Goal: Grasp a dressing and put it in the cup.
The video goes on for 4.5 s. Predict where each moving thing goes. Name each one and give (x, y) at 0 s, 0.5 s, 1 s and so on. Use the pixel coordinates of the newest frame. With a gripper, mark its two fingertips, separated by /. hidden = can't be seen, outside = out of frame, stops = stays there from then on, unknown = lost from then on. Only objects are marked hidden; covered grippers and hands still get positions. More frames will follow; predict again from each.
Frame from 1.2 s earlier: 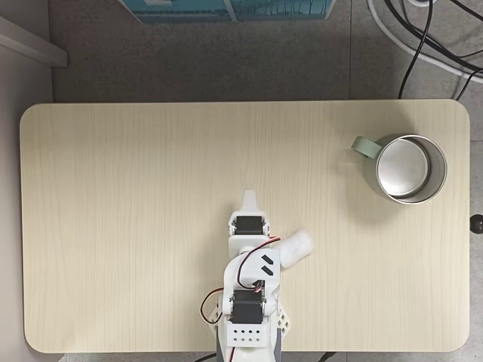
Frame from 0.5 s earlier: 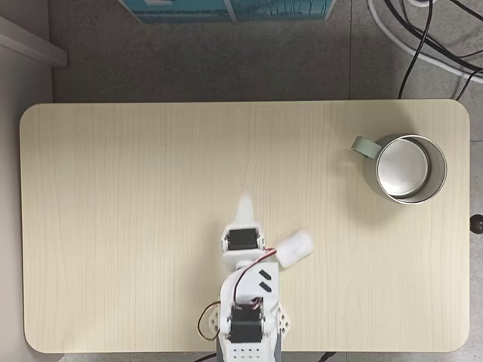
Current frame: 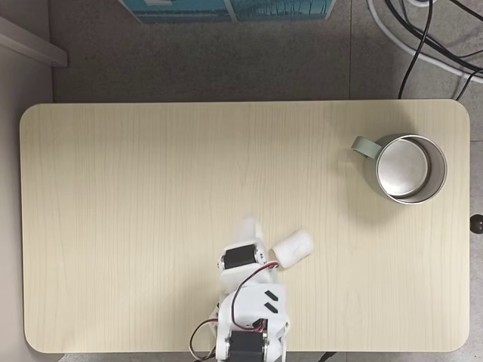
white rolled dressing: (293, 249) (293, 249) (293, 249) (293, 249) hidden hidden hidden hidden hidden (412, 173)
white robot gripper: (249, 218)/(250, 222) (271, 224)/(276, 240) (288, 227)/(298, 256) (288, 225)/(300, 262) (287, 232)/(299, 261) (291, 242)/(298, 259) (302, 236)/(309, 253) (333, 221)/(337, 238) (366, 198)/(368, 215) (399, 175)/(398, 192)

